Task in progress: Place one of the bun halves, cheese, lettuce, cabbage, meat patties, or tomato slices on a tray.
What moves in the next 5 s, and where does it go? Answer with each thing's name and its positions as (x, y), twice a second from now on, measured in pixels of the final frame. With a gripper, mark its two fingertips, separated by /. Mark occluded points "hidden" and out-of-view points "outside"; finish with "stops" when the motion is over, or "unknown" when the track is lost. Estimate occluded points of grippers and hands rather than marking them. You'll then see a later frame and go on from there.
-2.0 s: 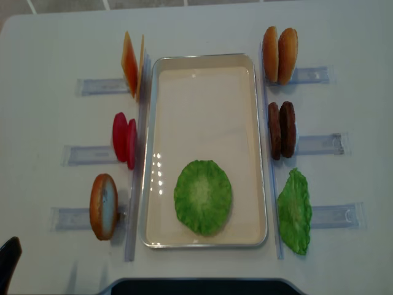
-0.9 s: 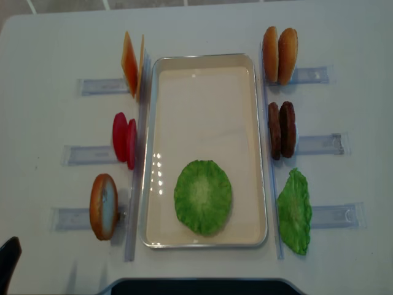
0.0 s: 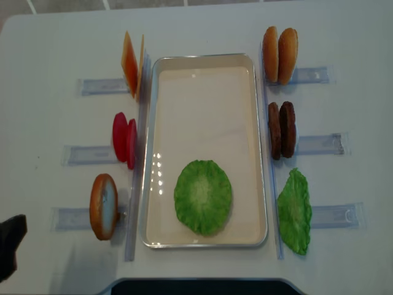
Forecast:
red tomato slice: (131, 144) (131, 144) (131, 144) (131, 144) (131, 144) (131, 144) (131, 144) (133, 143) (149, 143) (186, 160) (203, 177)
black robot gripper: (23, 216)/(0, 219) (43, 167)/(7, 169) (70, 130)/(37, 131) (95, 124)/(64, 128) (133, 130)/(103, 133) (151, 140)/(122, 139) (146, 148)/(122, 146) (135, 148)/(130, 148) (152, 147)/(147, 147) (186, 162)/(184, 165) (202, 179)/(201, 182)

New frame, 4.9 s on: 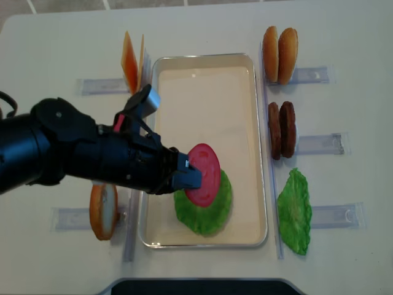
red tomato slice: (203, 175) (207, 186) (208, 189) (209, 193) (203, 197) (198, 200) stops
black robot gripper: (201, 177)/(200, 181) (206, 186)/(205, 190) (207, 189)/(206, 193) (207, 192)/(207, 195) (201, 197)/(204, 195) (175, 169)/(181, 166) (117, 145)/(128, 143) (21, 148)/(45, 147) (0, 190)/(28, 188) (0, 235)/(25, 234) (0, 239)/(17, 238)

